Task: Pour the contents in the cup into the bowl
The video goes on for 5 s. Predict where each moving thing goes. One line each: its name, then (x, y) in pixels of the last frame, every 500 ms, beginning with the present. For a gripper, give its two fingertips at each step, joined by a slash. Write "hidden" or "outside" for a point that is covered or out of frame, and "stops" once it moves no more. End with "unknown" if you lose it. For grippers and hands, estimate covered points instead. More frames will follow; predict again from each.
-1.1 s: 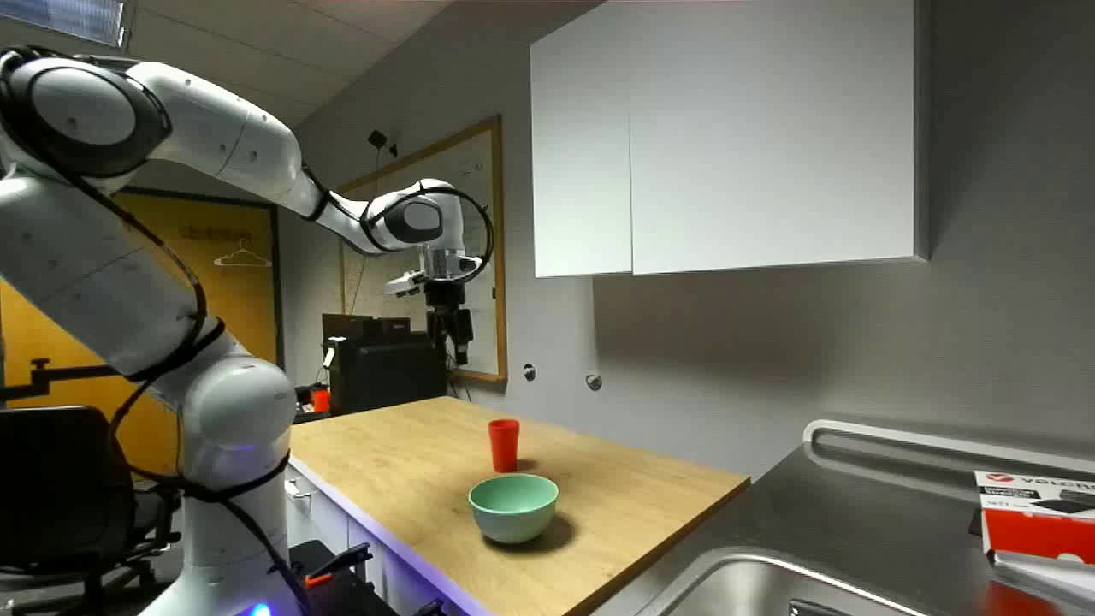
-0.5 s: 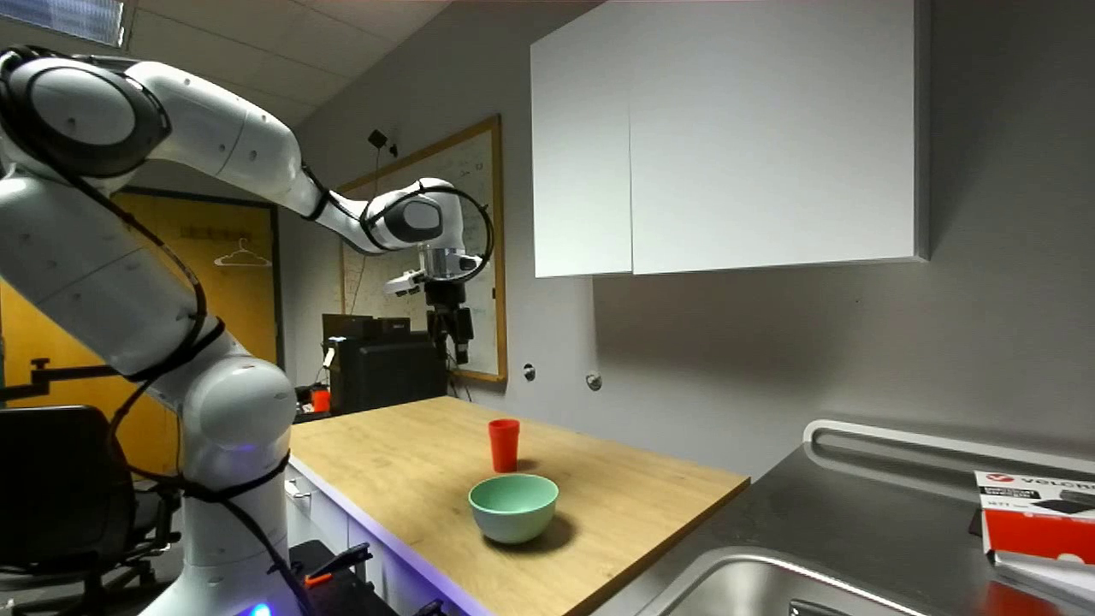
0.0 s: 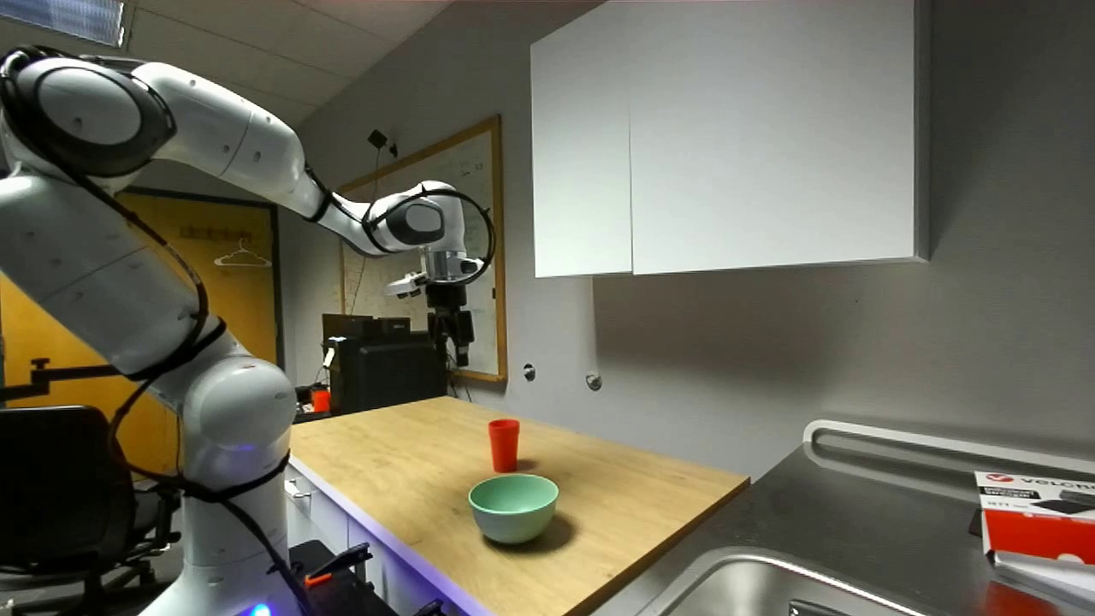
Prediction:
red plastic cup: (503, 445) (503, 445) (503, 445) (503, 445) (503, 445) (505, 443) (513, 438) (518, 429) (510, 424) (513, 421) (526, 421)
gripper: (463, 364)/(444, 361) (477, 378)/(456, 374) (487, 391)/(466, 385) (497, 410)/(477, 403) (504, 426)/(485, 418) (503, 429)/(495, 425) (508, 423)/(507, 422) (516, 413)/(515, 412) (508, 407)/(508, 406) (512, 405)/(512, 403) (525, 406)/(525, 403)

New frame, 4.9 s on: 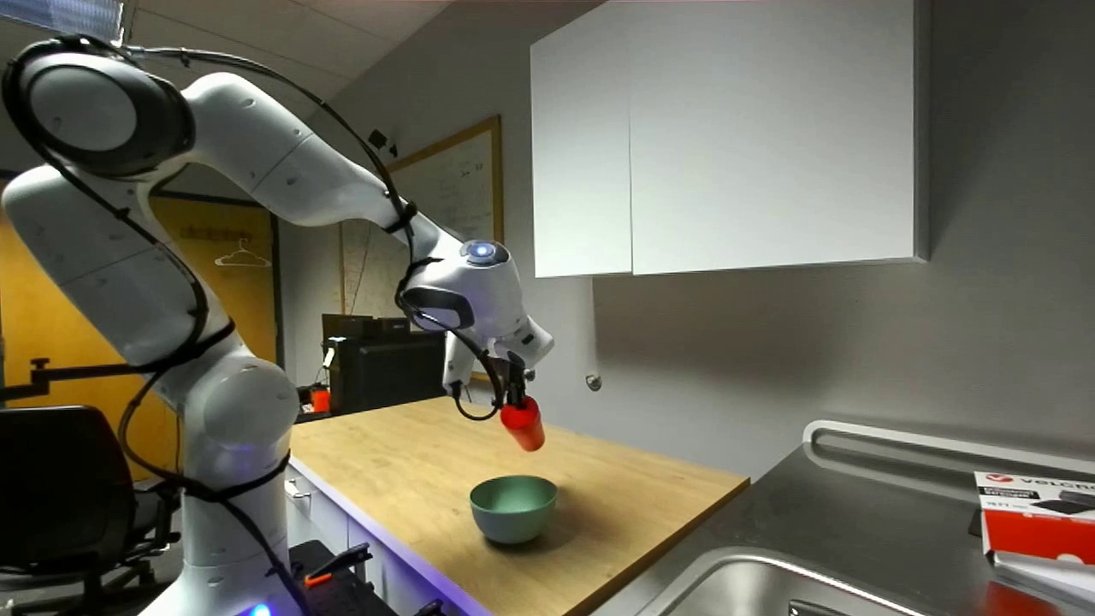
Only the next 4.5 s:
red plastic cup: (524, 423) (533, 418) (539, 417) (546, 416) (551, 416) (547, 409) (544, 411) (546, 418) (545, 428) (542, 433)
gripper: (521, 407)/(521, 405) (531, 404)/(530, 401) (531, 391)/(531, 388) (540, 393)/(539, 390) (541, 402)/(540, 398) (535, 395)/(534, 392) (532, 397)/(531, 395) (531, 409)/(530, 406) (529, 421)/(527, 418) (524, 424)/(522, 422)

